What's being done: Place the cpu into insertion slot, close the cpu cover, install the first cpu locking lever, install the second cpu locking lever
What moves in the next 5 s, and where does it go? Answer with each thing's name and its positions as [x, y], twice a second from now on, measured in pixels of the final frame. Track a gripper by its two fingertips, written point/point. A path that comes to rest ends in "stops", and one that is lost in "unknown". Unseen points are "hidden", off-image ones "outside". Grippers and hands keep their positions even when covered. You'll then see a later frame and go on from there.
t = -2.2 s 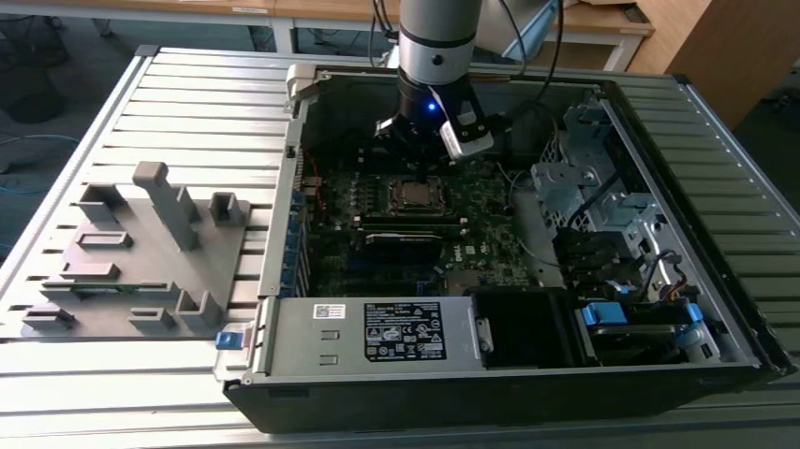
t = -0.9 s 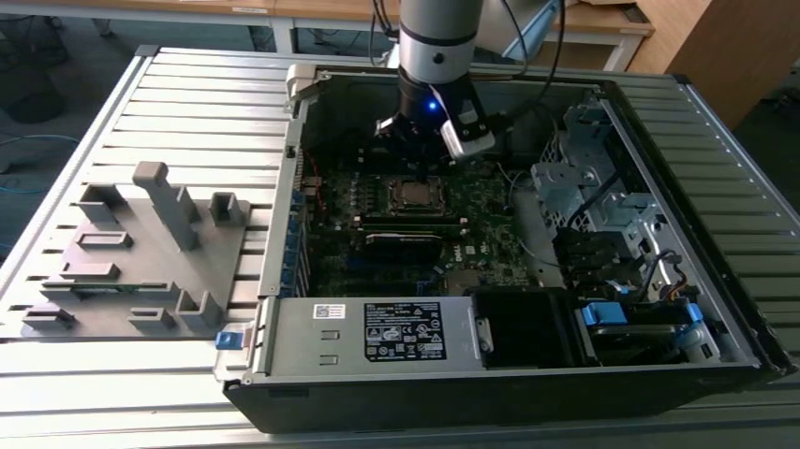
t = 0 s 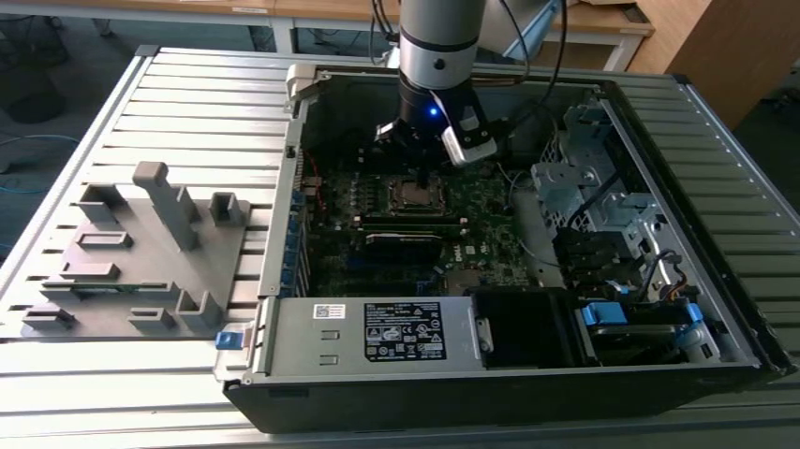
gripper: [423, 183]/[423, 183] [423, 185]/[423, 185] [424, 186]/[423, 186] [424, 186]/[424, 186] [424, 186]/[424, 186] [424, 186]/[424, 186] [424, 188]/[424, 188] [425, 193]/[425, 193] [425, 196]/[425, 196] [422, 198]/[422, 198] [416, 199]/[416, 199]

